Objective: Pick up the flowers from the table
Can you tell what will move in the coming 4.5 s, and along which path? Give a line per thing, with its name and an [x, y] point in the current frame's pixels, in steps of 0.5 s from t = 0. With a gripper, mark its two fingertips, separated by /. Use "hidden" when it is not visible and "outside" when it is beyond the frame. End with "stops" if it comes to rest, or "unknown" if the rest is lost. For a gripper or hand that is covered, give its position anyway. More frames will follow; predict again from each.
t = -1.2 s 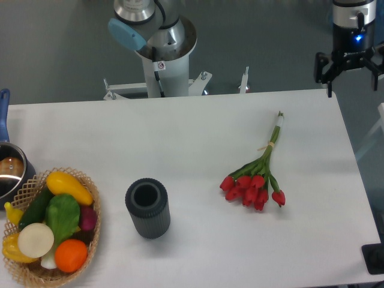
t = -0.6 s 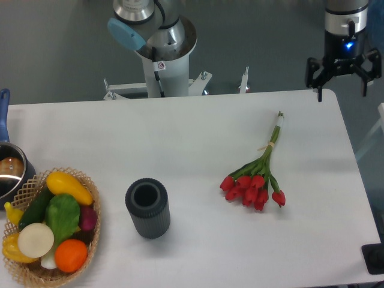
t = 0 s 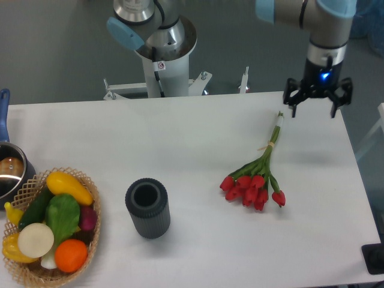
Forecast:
bouquet of red tulips: [257, 171] [257, 171] [257, 171] [257, 171] [257, 171] [257, 171] [256, 172] [273, 171] [290, 170] [304, 169]
gripper: [332, 114]/[296, 115] [300, 132]/[270, 121] [282, 150]/[255, 136] [277, 157]/[251, 143] [277, 159]/[252, 146] [273, 159]/[255, 150] [266, 159]/[263, 157] [269, 158]/[267, 158] [295, 155]/[293, 155] [315, 148]/[312, 148]

